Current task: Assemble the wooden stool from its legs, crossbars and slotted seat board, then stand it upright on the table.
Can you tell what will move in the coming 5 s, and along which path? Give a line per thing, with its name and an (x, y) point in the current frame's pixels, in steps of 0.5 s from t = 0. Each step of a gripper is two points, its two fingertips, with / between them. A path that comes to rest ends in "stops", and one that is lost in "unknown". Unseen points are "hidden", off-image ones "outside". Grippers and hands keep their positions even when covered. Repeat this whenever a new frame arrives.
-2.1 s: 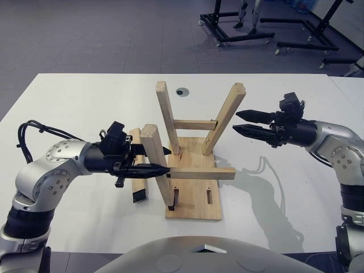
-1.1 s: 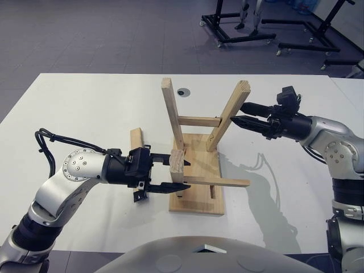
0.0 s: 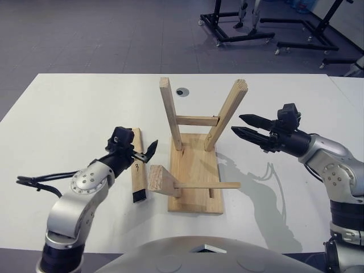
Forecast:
wooden leg marked 3: (138, 164) (138, 164) (129, 162) (122, 142) (123, 74) (190, 90) (216, 105) (231, 120) (246, 135) (257, 159) (254, 159)
left gripper: (133, 135)/(158, 140) (120, 165)/(147, 166) (119, 169)/(134, 169) (112, 150)/(126, 152) (111, 95)/(127, 101) (160, 109)/(169, 124) (161, 109)/(169, 126) (150, 107)/(158, 121) (139, 104)/(146, 117) (120, 180)/(129, 195) (127, 179)/(136, 194)
right gripper: (239, 116)/(231, 127) (234, 126)/(226, 137) (233, 129)/(224, 139) (229, 127)/(221, 137) (226, 111)/(223, 122) (220, 91)/(212, 100) (227, 95)/(220, 104) (236, 106)/(232, 115) (246, 117)/(244, 125) (255, 143)/(255, 155) (249, 144)/(250, 159)

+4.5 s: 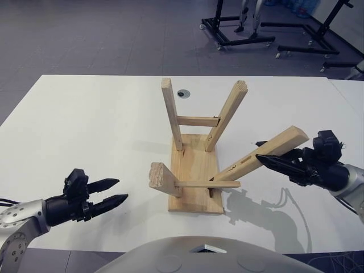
slotted wooden seat board: (195, 172) (193, 169) (191, 165) (190, 162) (188, 159) (186, 156) (183, 154) stops
wooden leg marked 3: (257, 159) (254, 159) (251, 160) (246, 160) (240, 159) (233, 158) (227, 155) (222, 154) (220, 154) (222, 153) (227, 152)
wooden leg: (164, 180) (162, 174) (161, 169) (159, 164) (156, 159) (154, 154) (150, 151) (148, 148) (146, 148) (149, 151) (153, 155)
wooden crossbar: (208, 184) (205, 178) (203, 172) (200, 167) (196, 163) (193, 159) (188, 157) (185, 154) (183, 154) (186, 155) (190, 156)
wooden leg marked 1: (172, 115) (170, 112) (168, 109) (166, 106) (166, 103) (166, 100) (163, 99) (162, 98) (160, 98) (158, 99) (156, 101)
wooden leg marked 2: (226, 116) (223, 113) (220, 109) (217, 106) (216, 104) (215, 102) (212, 101) (210, 101) (209, 101) (207, 100) (205, 99)
wooden crossbar: (198, 121) (196, 118) (193, 115) (191, 112) (190, 110) (189, 107) (187, 106) (185, 105) (184, 105) (182, 105) (180, 106)
left gripper: (120, 180)/(129, 195) (127, 179)/(136, 194) (135, 177)/(144, 192) (140, 175)/(149, 190) (141, 172)/(150, 187) (142, 168)/(151, 183) (150, 163)/(158, 180) (153, 158)/(163, 176) (150, 156)/(160, 172) (149, 155)/(161, 171) (152, 158)/(164, 177)
right gripper: (255, 143)/(255, 155) (249, 144)/(250, 159) (244, 146)/(244, 162) (238, 146)/(239, 164) (231, 145)/(232, 164) (225, 145)/(226, 164) (219, 144)/(219, 163) (214, 142)/(214, 160) (212, 142)/(212, 159) (216, 135)/(214, 157) (223, 125)/(218, 153)

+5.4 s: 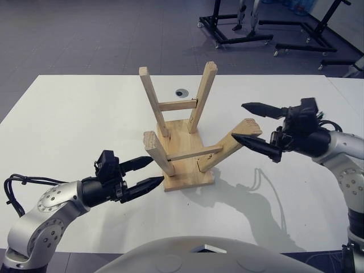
slotted wooden seat board: (184, 154) (184, 154) (185, 153) (188, 151) (190, 150) stops
wooden leg marked 3: (230, 146) (231, 147) (233, 146) (236, 142) (240, 135) (244, 130) stops
wooden leg: (159, 154) (159, 156) (164, 155) (173, 154) (183, 152) (190, 151) stops
wooden crossbar: (195, 153) (196, 155) (199, 153) (206, 149) (212, 146) (217, 143) stops
wooden leg marked 2: (202, 97) (203, 97) (203, 97) (201, 93) (200, 92) (200, 90) stops
left gripper: (154, 159)/(165, 177) (149, 174)/(160, 192) (148, 188)/(159, 205) (173, 177)/(184, 193) (177, 171)/(188, 186) (181, 165)/(191, 180) (179, 164)/(190, 179) (177, 162)/(188, 176) (175, 161)/(186, 175) (172, 158)/(183, 174) (172, 151)/(183, 170)
right gripper: (241, 105)/(231, 134) (243, 66)/(220, 103) (233, 42)/(199, 86) (218, 51)/(191, 98) (221, 73)/(203, 109) (222, 92)/(213, 119) (219, 94)/(211, 120) (217, 96)/(208, 123) (231, 70)/(210, 102) (282, 33)/(240, 60) (315, 44)/(275, 54)

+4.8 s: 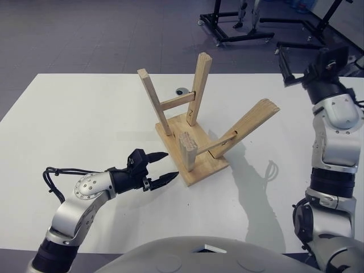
slotted wooden seat board: (191, 148) (192, 148) (193, 147) (193, 146) (191, 145) (191, 145) (191, 145) (191, 144) (191, 142) (189, 141) (187, 140)
wooden leg marked 3: (244, 129) (245, 127) (246, 125) (246, 124) (241, 127) (238, 131) (237, 132) (235, 132) (233, 130) (230, 129) (228, 128)
wooden leg: (188, 151) (192, 151) (196, 150) (196, 149) (181, 143) (173, 142) (173, 142) (173, 140) (171, 137) (168, 135) (166, 133)
wooden crossbar: (216, 143) (219, 142) (221, 140) (220, 139) (210, 140) (205, 142) (204, 143) (201, 142) (199, 139) (196, 138) (195, 137)
wooden leg marked 1: (154, 102) (155, 103) (156, 104) (156, 103) (156, 97) (159, 95) (160, 94) (160, 93) (160, 90) stops
wooden leg marked 2: (198, 89) (198, 89) (198, 88) (198, 88) (202, 87) (205, 88) (206, 88) (206, 88) (206, 86) stops
wooden crossbar: (177, 101) (178, 101) (178, 102) (178, 101) (180, 98) (182, 97) (182, 97) (183, 96) (183, 94) stops
left gripper: (169, 154)/(179, 172) (176, 147)/(189, 166) (183, 140)/(198, 161) (187, 131)/(205, 153) (183, 123)/(197, 145) (183, 118)/(195, 142) (186, 117)/(198, 140) (185, 114)/(197, 137) (184, 111)/(196, 134) (179, 110)/(192, 133) (175, 109)/(188, 132)
right gripper: (322, 37)/(279, 47) (303, 55)/(268, 65) (283, 73)/(257, 83) (266, 92)/(244, 102) (265, 102)/(240, 110) (273, 86)/(247, 93) (279, 88)/(253, 90) (279, 93)/(249, 96) (268, 95)/(239, 101) (262, 97)/(235, 100) (269, 93)/(243, 94)

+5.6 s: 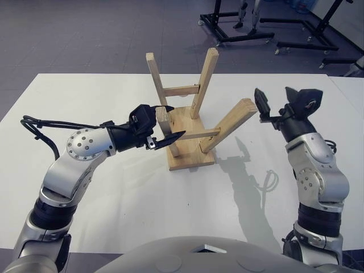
slotted wooden seat board: (187, 138) (187, 138) (172, 148) (172, 148) (175, 151) (178, 153) (178, 153) (179, 152) (179, 152) (179, 152) (179, 158)
wooden leg marked 3: (228, 126) (229, 126) (187, 152) (186, 152) (176, 158) (172, 160) (197, 152) (221, 143) (225, 141) stops
wooden leg: (167, 131) (167, 131) (131, 127) (130, 127) (131, 125) (132, 126) (135, 136) (139, 146) stops
wooden crossbar: (196, 134) (196, 134) (159, 144) (159, 144) (156, 147) (153, 147) (150, 138) (146, 129) (146, 127) (146, 127) (144, 130)
wooden leg marked 1: (158, 88) (158, 88) (169, 89) (168, 88) (178, 92) (187, 96) (197, 98) (207, 101) (208, 102) (208, 102) (207, 106)
wooden leg marked 2: (204, 83) (204, 83) (214, 105) (213, 105) (218, 114) (222, 122) (218, 121) (214, 120) stops
wooden crossbar: (181, 91) (181, 91) (189, 102) (188, 101) (195, 109) (202, 115) (206, 119) (211, 123) (211, 124) stops
left gripper: (175, 108)/(186, 131) (176, 85)/(190, 111) (129, 38)/(151, 65) (143, 81)/(162, 105) (158, 103)/(173, 121) (166, 116)/(179, 130) (150, 94)/(163, 109) (134, 72)/(147, 88) (116, 124)/(126, 139) (128, 153)/(138, 169) (149, 159)/(158, 175)
right gripper: (286, 87)/(256, 88) (264, 94)/(235, 100) (212, 121)/(193, 147) (277, 80)/(250, 91) (237, 74)/(217, 89) (205, 71)/(190, 89) (206, 83)/(189, 98) (206, 95)/(188, 107) (253, 102)/(233, 117) (252, 124)/(235, 142) (224, 148)/(214, 167)

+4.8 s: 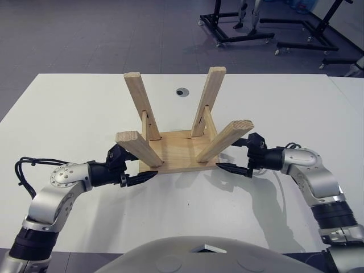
slotted wooden seat board: (179, 152) (179, 167) (179, 182) (176, 193) (171, 199) (162, 188) (161, 187) (161, 185) (162, 183) (169, 179) (172, 181)
wooden leg marked 3: (225, 141) (223, 141) (221, 142) (216, 141) (205, 139) (199, 138) (198, 136) (196, 134) (196, 131) (203, 129) (206, 129)
wooden leg: (139, 148) (135, 149) (130, 151) (125, 150) (122, 146) (130, 133) (129, 132) (128, 131) (129, 130) (137, 126) (138, 129)
wooden crossbar: (146, 127) (143, 135) (140, 142) (136, 147) (131, 150) (137, 149) (137, 148) (136, 147) (137, 145) (143, 141) (143, 142)
wooden leg marked 1: (208, 102) (206, 113) (203, 125) (199, 135) (193, 144) (196, 152) (195, 152) (193, 152) (193, 152) (197, 150) (199, 149)
wooden leg marked 2: (213, 120) (210, 125) (207, 131) (202, 136) (196, 142) (197, 148) (196, 147) (194, 146) (194, 145) (199, 142) (201, 142)
wooden crossbar: (210, 124) (208, 129) (206, 134) (203, 139) (198, 143) (198, 147) (196, 146) (195, 144) (194, 143) (200, 141) (202, 141)
left gripper: (148, 155)/(158, 172) (151, 165)/(158, 179) (154, 176)/(157, 186) (157, 179)/(158, 187) (159, 172)/(160, 179) (142, 146)/(146, 146) (135, 157)/(137, 166) (128, 168)/(128, 187) (124, 176)/(123, 202) (134, 173)/(133, 196) (136, 181)/(135, 191)
right gripper: (226, 143)/(216, 164) (220, 155)/(212, 172) (215, 167)/(209, 180) (209, 176)/(205, 184) (204, 178)/(200, 181) (201, 177)/(198, 175) (207, 173)/(203, 184) (213, 169)/(208, 192) (215, 166)/(210, 198) (206, 167)/(198, 193) (205, 179)/(202, 190)

